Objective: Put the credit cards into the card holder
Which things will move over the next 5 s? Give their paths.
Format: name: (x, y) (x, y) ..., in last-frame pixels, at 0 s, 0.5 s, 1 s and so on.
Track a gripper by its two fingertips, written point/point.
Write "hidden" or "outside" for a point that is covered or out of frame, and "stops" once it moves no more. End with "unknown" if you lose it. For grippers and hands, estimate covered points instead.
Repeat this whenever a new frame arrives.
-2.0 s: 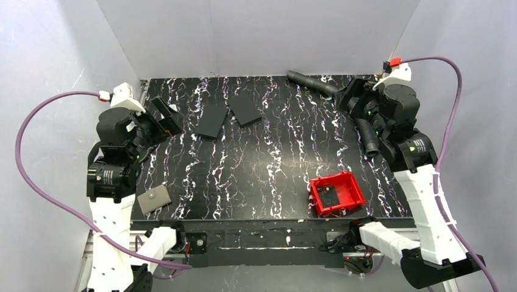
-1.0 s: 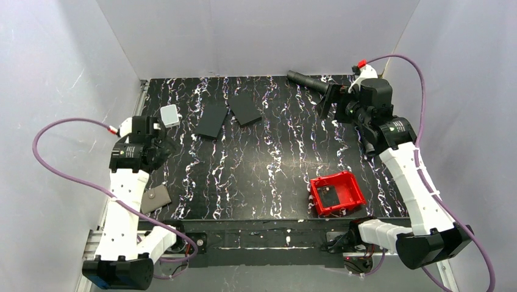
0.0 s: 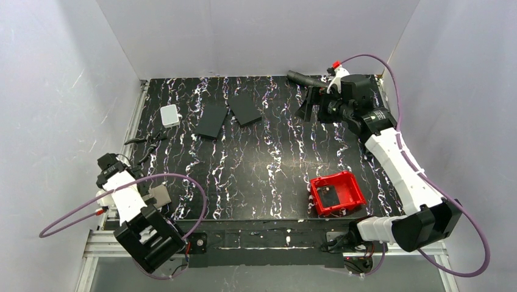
grey snap card holder: (154, 198) (154, 198) (155, 198) (156, 198) (158, 197) hidden hidden (240, 186) (243, 180) (245, 175) (258, 139)
robot's left gripper: (154, 201)/(144, 180) (153, 207)/(144, 187) (153, 210)/(147, 191) (152, 207)/(150, 194) (153, 200)/(153, 188) (175, 173)/(175, 171) (211, 169)/(212, 168) (230, 172)/(231, 171) (237, 172)/(238, 171) (227, 173)/(247, 160) (229, 155)/(244, 147)
robot's right gripper: (296, 113)/(316, 114) (288, 116)/(308, 115) (285, 118)/(305, 117) (285, 118)/(305, 117) (283, 120)/(304, 118) (275, 133)/(296, 130) (241, 180)/(256, 165) (239, 186)/(251, 174) (240, 182)/(250, 173) (253, 179)/(253, 179) (263, 142)/(263, 142)

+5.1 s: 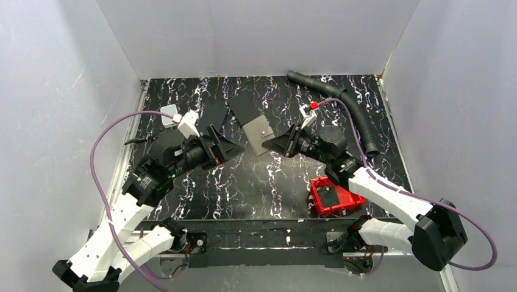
grey snap card holder: (259, 135) (254, 124) (253, 123) (248, 129) (234, 139) (220, 148) stops
robot's left gripper: (228, 155)/(244, 147) (245, 147)/(252, 141) (249, 140)/(252, 137) (252, 136)/(252, 135) (230, 151)/(231, 151) (218, 158)/(219, 158) stops
robot's right gripper: (263, 143)/(264, 143) (259, 132)/(259, 132) (258, 131)/(258, 131) (256, 136)/(256, 136) (258, 148)/(275, 139) (234, 149)/(242, 148) (225, 152)/(236, 151) (222, 151)/(231, 149) (227, 152)/(233, 150) (227, 148)/(227, 148) (247, 146)/(247, 146)

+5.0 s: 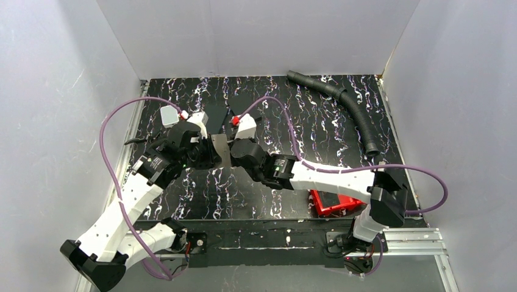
grey snap card holder: (219, 151) (222, 152) (235, 153) (240, 157) (243, 164) (250, 174) (252, 180) (253, 185) (256, 182) (260, 181) (261, 181)
robot's left gripper: (219, 159)/(220, 159) (222, 160)/(223, 160) (232, 161)/(233, 162) (237, 163)/(238, 164) (239, 168)/(240, 168) (230, 167)/(246, 168) (228, 180)/(243, 178) (239, 187)/(249, 183) (244, 187)/(246, 187) (244, 188)/(246, 186) (242, 188)/(252, 184)
robot's right gripper: (232, 146)/(232, 146) (263, 142)/(267, 141) (246, 159)/(254, 151) (251, 157)/(255, 153) (256, 156)/(256, 156) (261, 164)/(261, 164) (260, 170)/(260, 170) (268, 174)/(268, 174) (280, 175)/(280, 175) (283, 175)/(283, 175) (283, 176)/(287, 176)

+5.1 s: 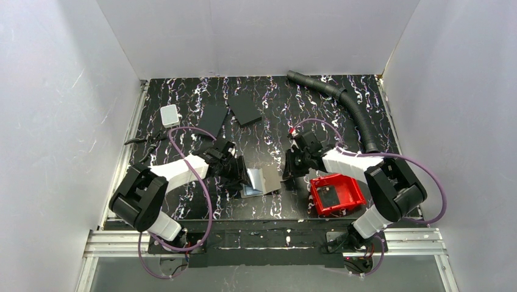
robot's right gripper: (284, 177)/(286, 177) (269, 170)/(285, 162) (262, 176)/(264, 175) (264, 185)/(264, 185) (259, 189)/(259, 189) (266, 173)/(266, 173) (268, 173)/(268, 173) (262, 179)/(262, 179) (263, 179)/(263, 179) (258, 170)/(258, 170) (258, 177)/(258, 177)

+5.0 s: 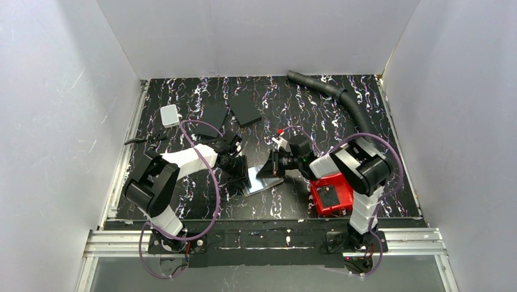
robot's left gripper: (243, 189)/(249, 188) (237, 187)/(248, 185) (251, 177)/(255, 176) (252, 186)/(253, 186) (242, 187)/(246, 186) (247, 166)/(255, 164) (248, 179)/(255, 176) (248, 183)/(253, 180) (245, 184)/(251, 181) (236, 182)/(247, 179) (242, 179)/(253, 176)
robot's right gripper: (256, 175)/(256, 175) (258, 177)/(258, 177) (258, 177)/(258, 177) (263, 177)/(263, 177) (265, 176)/(265, 176) (265, 174)/(265, 174) (262, 164)/(262, 164) (268, 167)/(268, 167) (271, 166)/(274, 166) (272, 165)/(278, 166) (266, 163)/(276, 162)

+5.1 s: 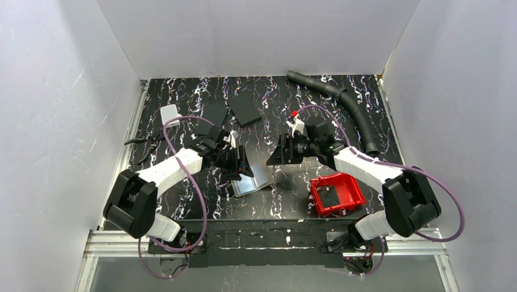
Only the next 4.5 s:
robot's left gripper: (242, 179)/(253, 175) (241, 177)/(253, 174) (245, 177)/(251, 175) (245, 184)/(246, 184) (247, 184)/(247, 183) (237, 185)/(240, 184) (239, 169)/(248, 167) (259, 171)/(273, 169) (267, 179)/(281, 178) (258, 180)/(273, 178)
robot's right gripper: (267, 163)/(276, 162) (261, 171)/(271, 168) (265, 169)/(269, 168) (253, 173)/(253, 173) (263, 168)/(263, 168) (268, 167)/(270, 167) (279, 155)/(289, 154) (336, 147)/(357, 155) (321, 172)/(338, 183) (303, 174)/(317, 186)

